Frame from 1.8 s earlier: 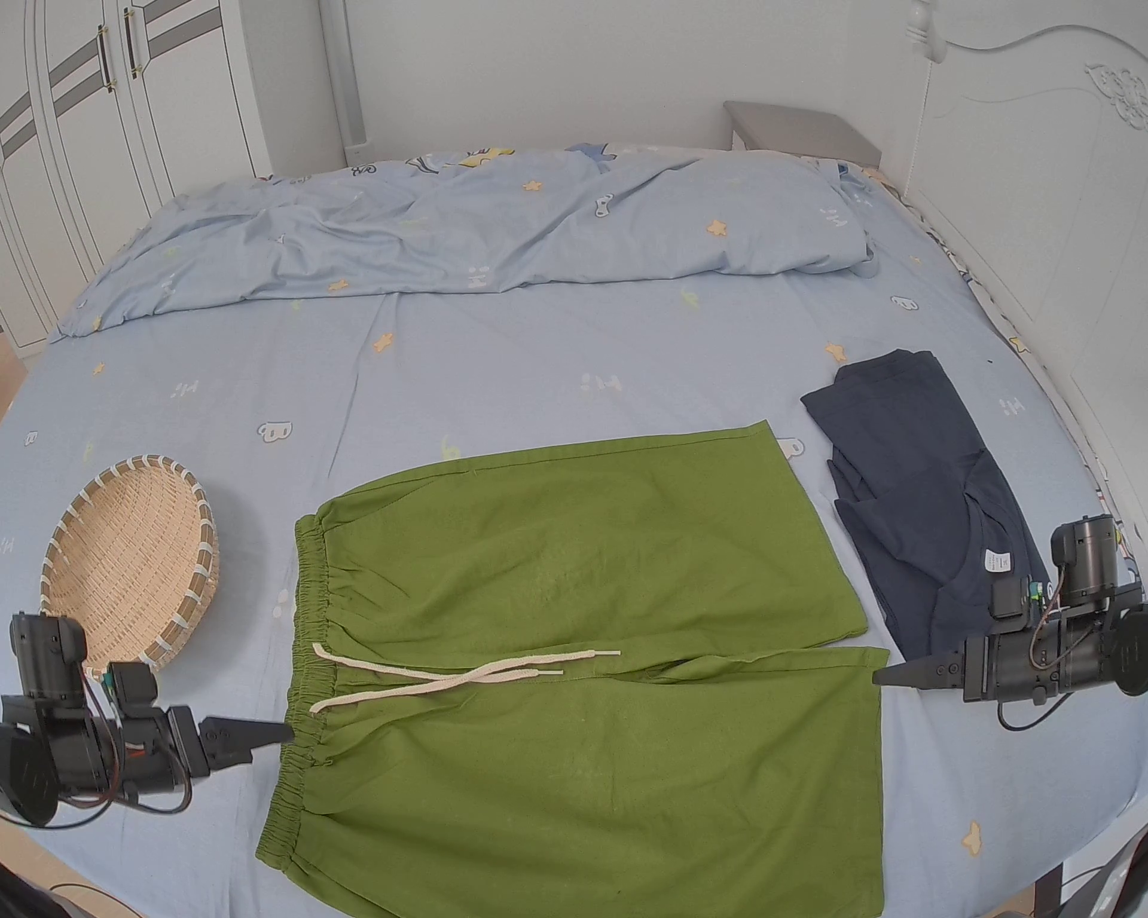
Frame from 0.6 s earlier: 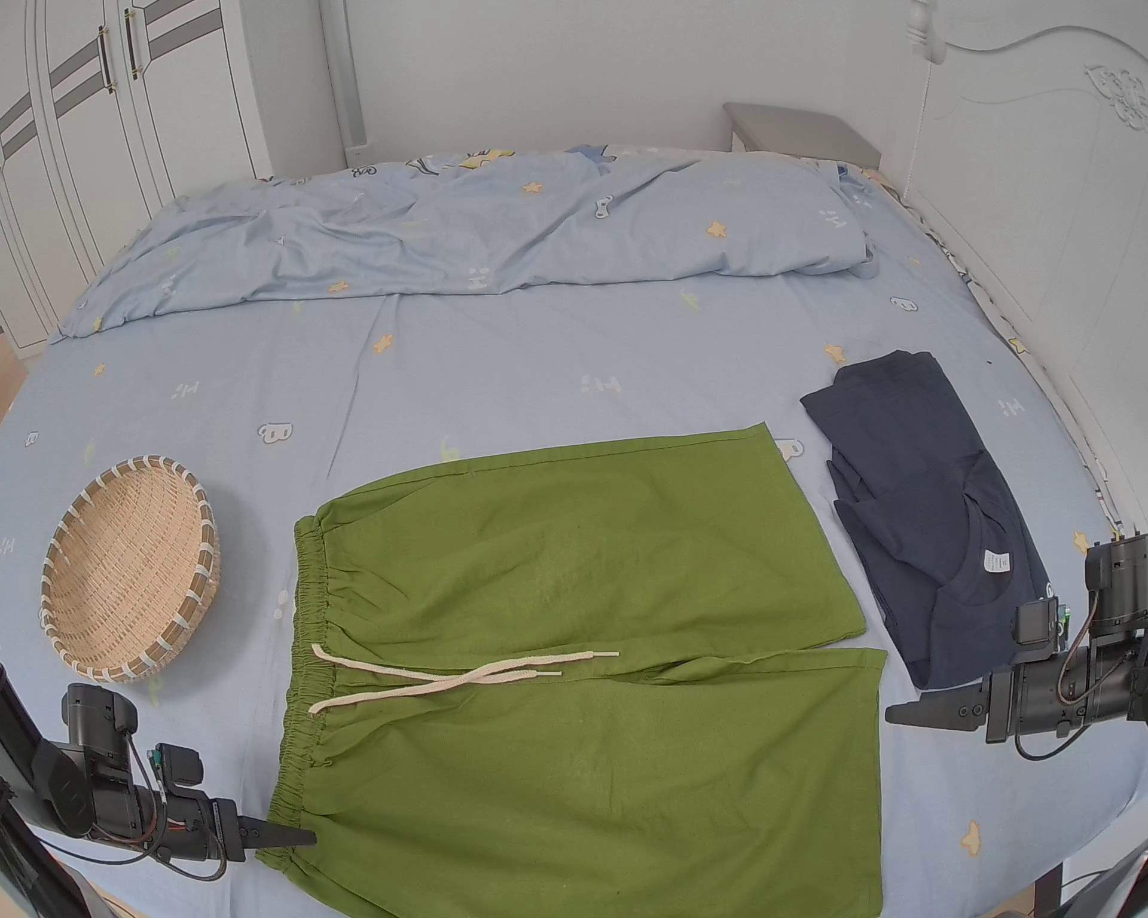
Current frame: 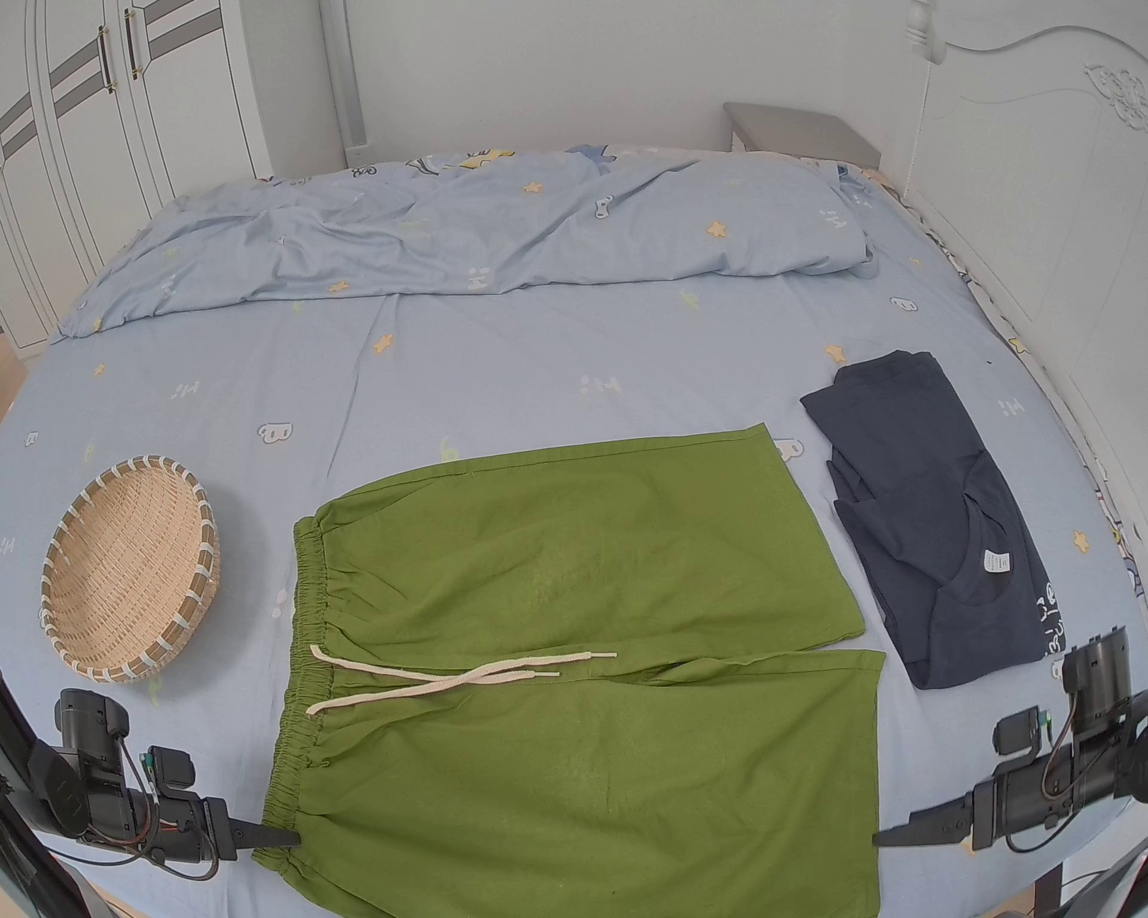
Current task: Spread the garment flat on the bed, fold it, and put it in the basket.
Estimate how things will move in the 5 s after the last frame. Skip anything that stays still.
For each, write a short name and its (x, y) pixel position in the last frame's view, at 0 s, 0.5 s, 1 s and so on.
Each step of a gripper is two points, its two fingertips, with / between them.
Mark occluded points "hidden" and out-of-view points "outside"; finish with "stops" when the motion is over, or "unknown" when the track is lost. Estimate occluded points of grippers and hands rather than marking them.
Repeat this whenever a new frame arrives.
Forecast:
green drawstring shorts: (585, 685) (585, 685) (585, 685) (585, 685) (585, 686) (585, 683) (581, 631) (589, 588) (595, 554) (589, 555) (586, 559)
robot's left gripper: (287, 834)/(292, 833) (286, 828)/(290, 827) (287, 828)/(291, 828) (286, 828)/(290, 827) (284, 829)/(288, 829) (280, 817)/(284, 815) (272, 682)/(274, 676) (276, 525)/(279, 518) (296, 516)/(299, 509) stops
robot's right gripper: (870, 838)/(905, 818) (836, 914)/(873, 883) outside/(855, 903) outside/(850, 909) outside (856, 910)/(860, 907) (854, 748)/(858, 747) (844, 477)/(847, 479) (827, 400)/(831, 403) (812, 435)/(815, 438) (799, 454)/(803, 456)

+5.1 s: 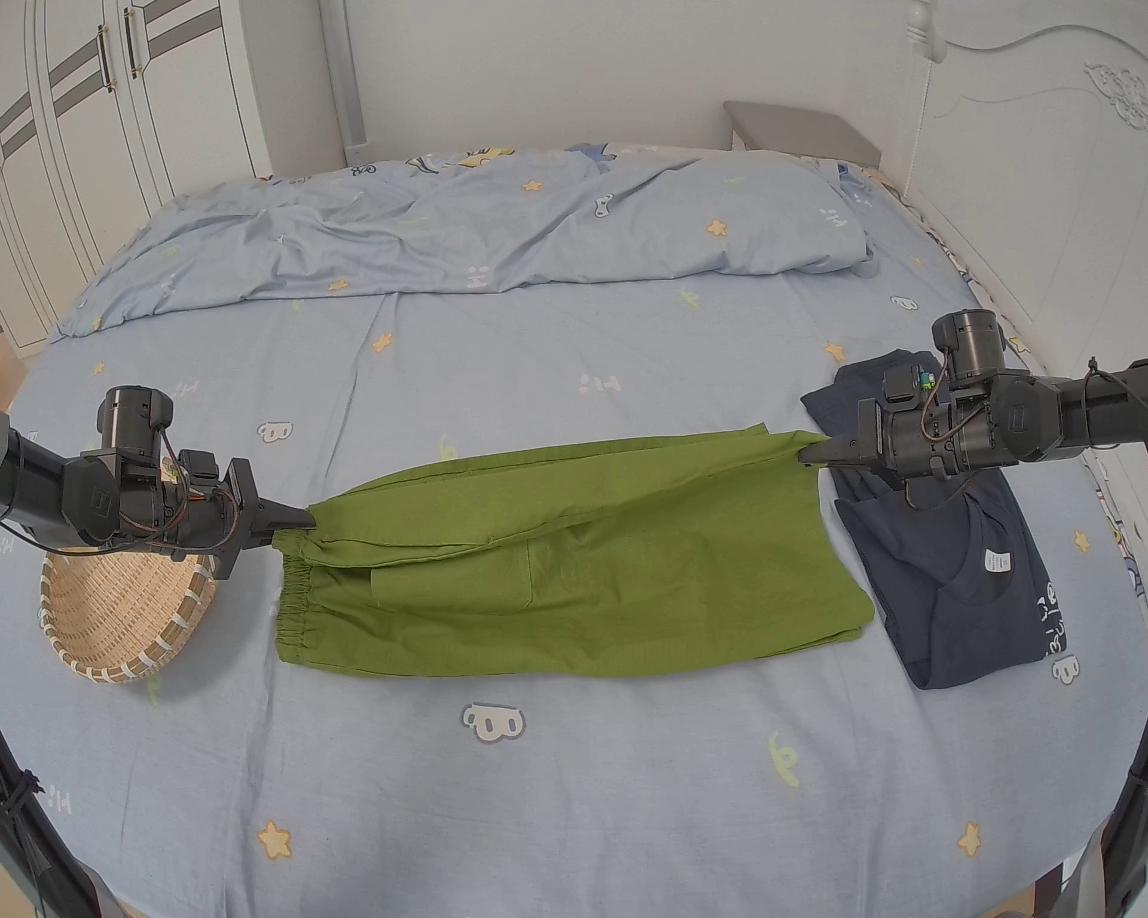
green drawstring shorts: (585, 559) (582, 559) (578, 558) (569, 553) (567, 552) (567, 552) (567, 552) (567, 552) (558, 552) (548, 552) (541, 553)
robot's left gripper: (302, 523)/(305, 516) (290, 549)/(326, 488) (315, 534)/(351, 470) (306, 467)/(331, 397) (289, 501)/(316, 437) (289, 563)/(330, 526) (293, 586)/(337, 556) (323, 590)/(362, 553) (337, 591)/(351, 570) (319, 564)/(321, 554) (306, 549)/(308, 538)
robot's right gripper: (797, 458)/(801, 460) (761, 465)/(799, 488) (755, 469)/(798, 494) (756, 470)/(799, 494) (757, 470)/(800, 494) (757, 474)/(800, 496) (757, 474)/(800, 496) (758, 474)/(800, 495) (778, 486)/(819, 509) (799, 511)/(840, 534) (776, 563)/(819, 579)

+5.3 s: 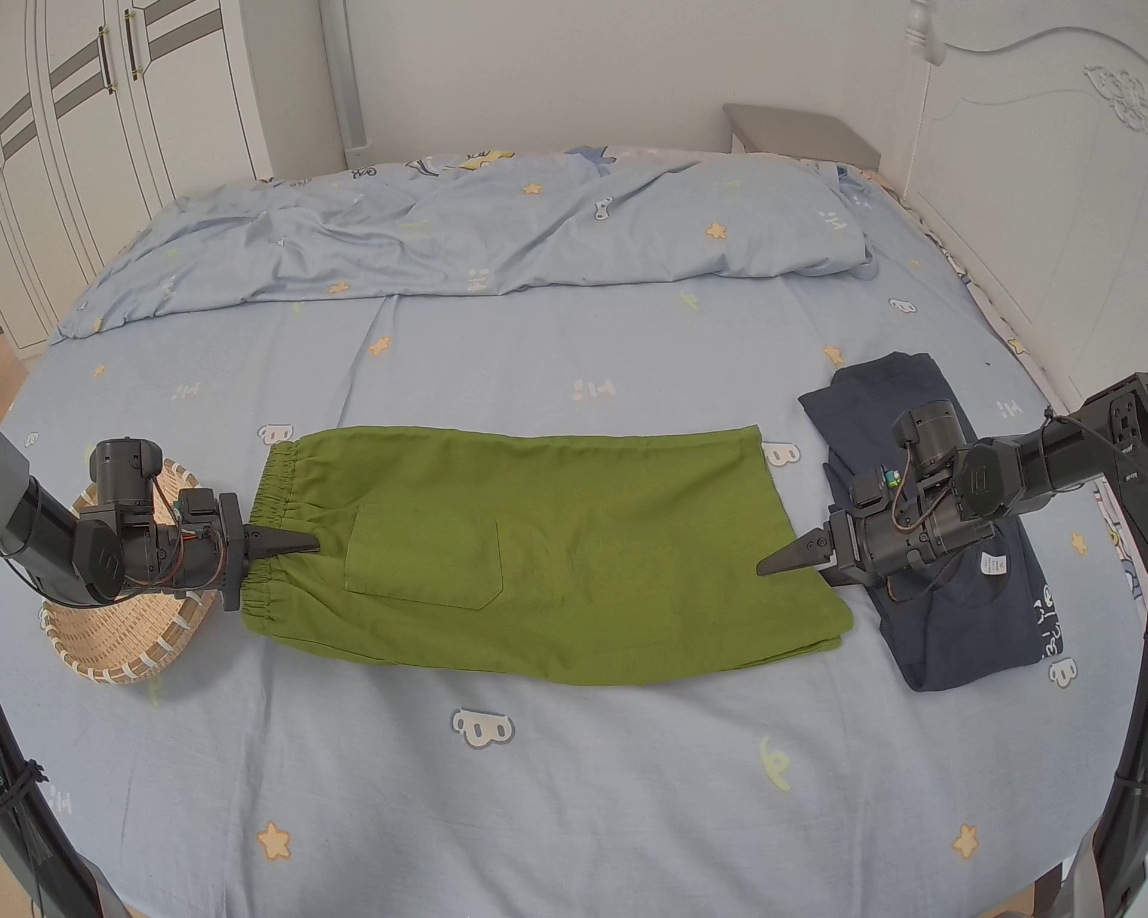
green drawstring shorts: (538, 554) (538, 555) (540, 554) (549, 565) (544, 646) (529, 748) (505, 769) (472, 760) (446, 750) (469, 743) (522, 745)
robot's left gripper: (307, 549)/(309, 538) (307, 548)/(309, 538) (308, 549)/(311, 538) (302, 562)/(305, 550) (271, 632)/(275, 623) (257, 739)/(261, 733) (235, 748)/(239, 743) (164, 690)/(173, 687) (172, 661)/(182, 661) (254, 651)/(270, 653) (416, 654)/(437, 657)
robot's right gripper: (752, 589)/(796, 603) (737, 607)/(774, 631) (776, 597)/(779, 599) (803, 565)/(806, 568) (837, 670)/(839, 672) (840, 818)/(842, 818) (834, 837)/(856, 825) (868, 701)/(889, 694) (881, 681)/(898, 671) stops

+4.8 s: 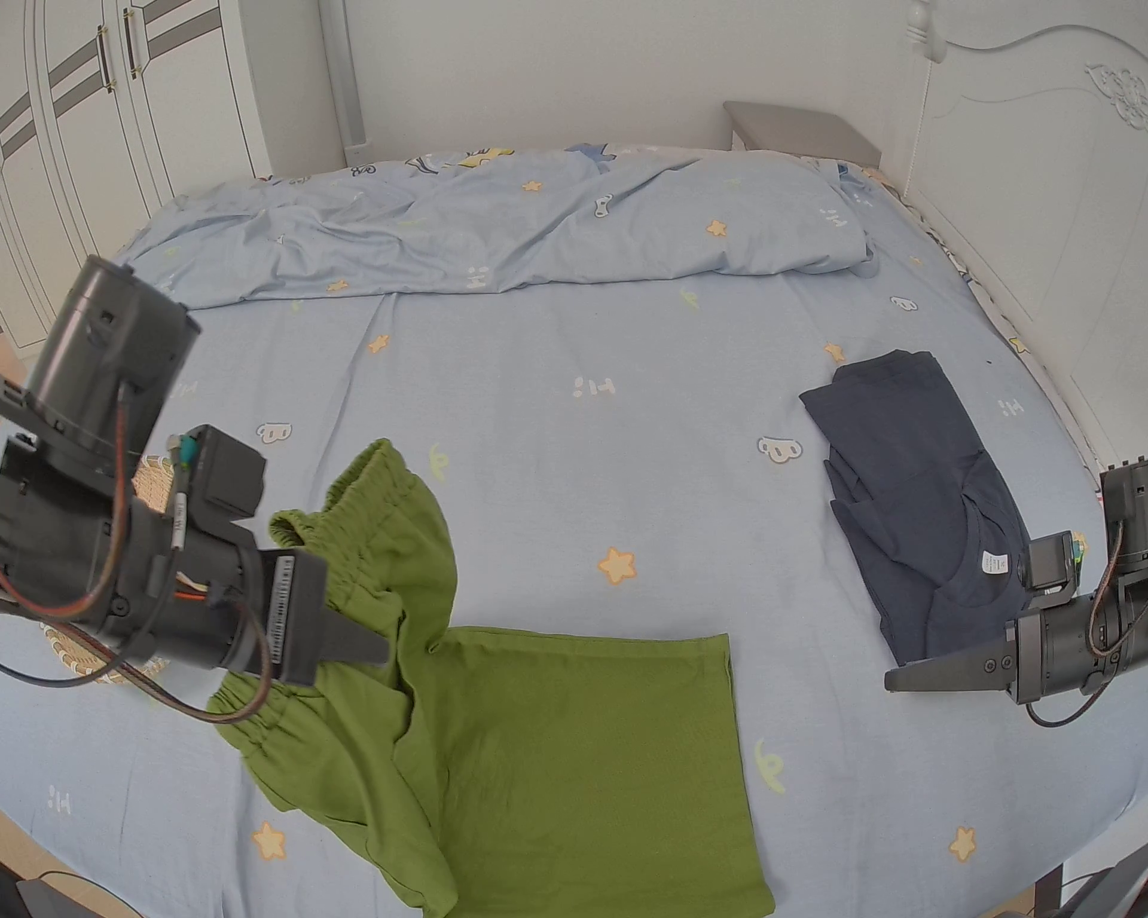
green drawstring shorts: (506, 739) (545, 755) (581, 767) (594, 775) (594, 775) (594, 775) (597, 775) (600, 775) (575, 760) (531, 737) (479, 696)
robot's left gripper: (364, 638)/(384, 640) (489, 696)/(512, 700) (585, 743)/(630, 751) (611, 716)/(756, 712) (407, 712)/(495, 690) (391, 765)/(459, 750) (462, 771)/(531, 756) (504, 814)/(577, 796) (529, 801)/(537, 799) (469, 744)/(477, 741) (426, 695)/(434, 691)
robot's right gripper: (883, 684)/(900, 674) (880, 686)/(899, 677) (871, 693)/(892, 684) (862, 706)/(884, 695) (785, 781)/(810, 746) (677, 881)/(713, 833) (684, 893)/(724, 851) (690, 882)/(730, 844) (695, 867)/(735, 830) (771, 666)/(804, 664) (797, 630)/(828, 635)

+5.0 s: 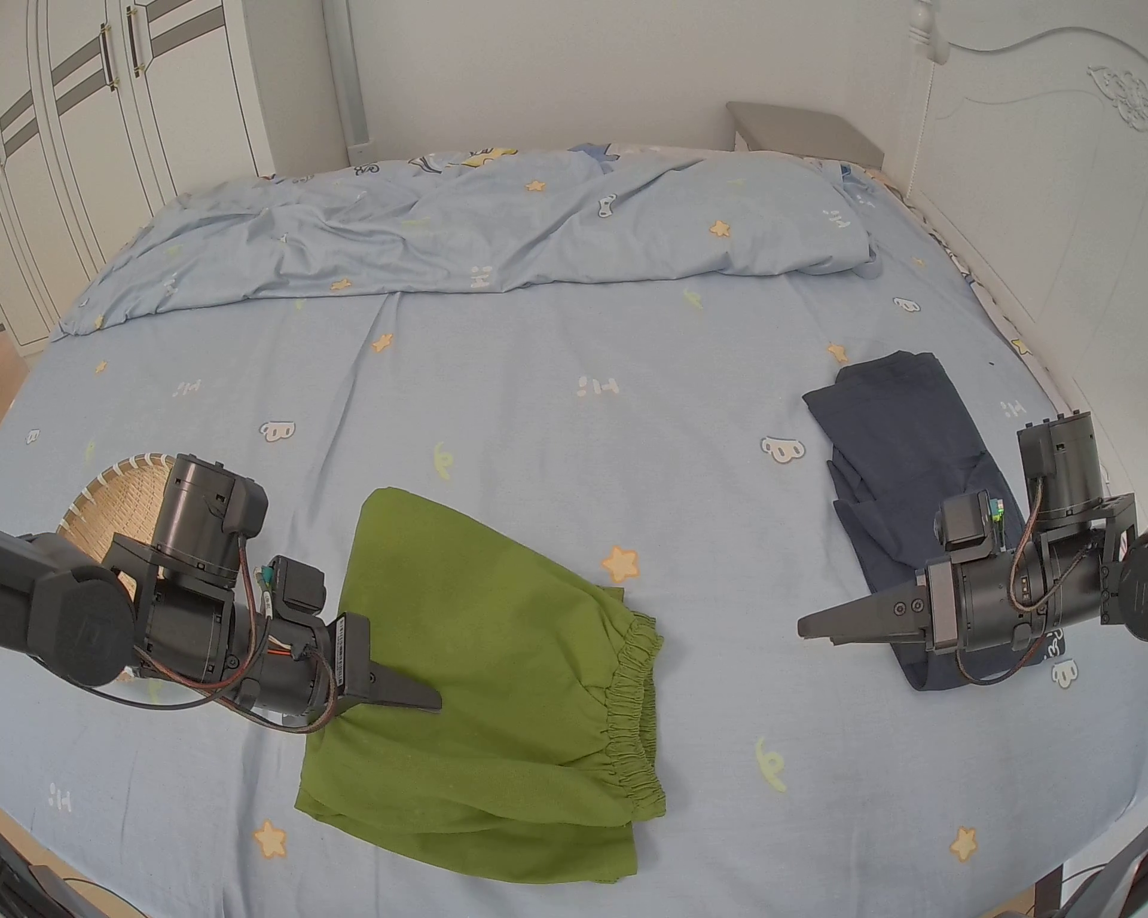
green drawstring shorts: (479, 696) (484, 690) (497, 705) (484, 700) (396, 601) (290, 521) (265, 567) (263, 576) (261, 585) stops
robot's left gripper: (426, 695)/(434, 691) (433, 689)/(441, 686) (450, 707)/(458, 704) (473, 706)/(482, 706) (369, 545)/(378, 547) (225, 437)/(231, 434) (196, 581)/(201, 577) (205, 609)/(210, 603) (203, 640)/(232, 611) (138, 628)/(194, 577) (71, 643)/(120, 605)
robot's right gripper: (797, 630)/(828, 635) (803, 624)/(832, 630) (803, 627)/(832, 631) (807, 628)/(835, 631) (809, 624)/(836, 628) (805, 632)/(832, 633) (795, 661)/(820, 653) (791, 671)/(816, 661) (788, 676)/(814, 665) (792, 673)/(819, 661) (898, 750)/(914, 705)

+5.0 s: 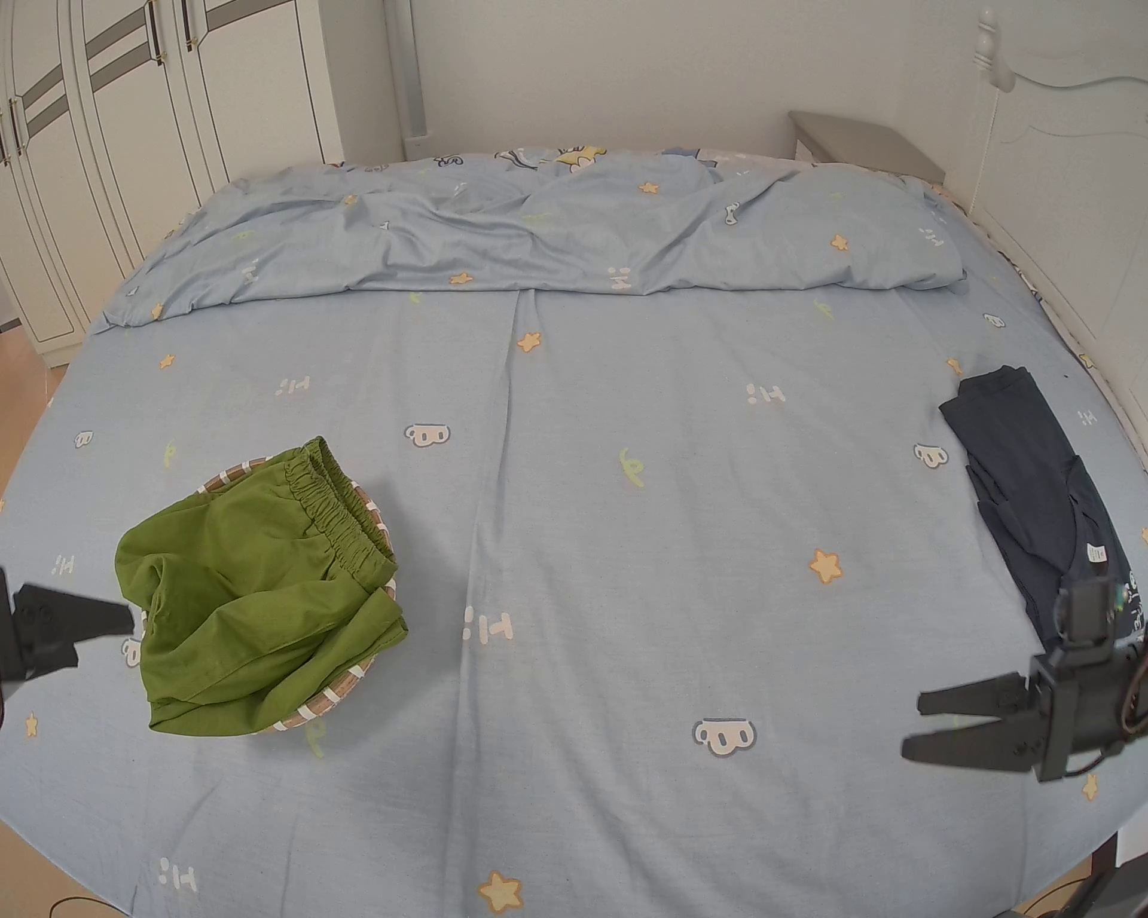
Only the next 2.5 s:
robot's left gripper: (71, 643)/(120, 605) (49, 784)/(79, 814) (91, 797)/(154, 854) (46, 770)/(124, 808) (47, 768)/(126, 809) unknown
robot's right gripper: (898, 750)/(914, 705) (1012, 868)/(1022, 787) (1022, 888)/(1051, 811) (1078, 774)/(1125, 740) (1085, 763)/(1144, 723) unknown

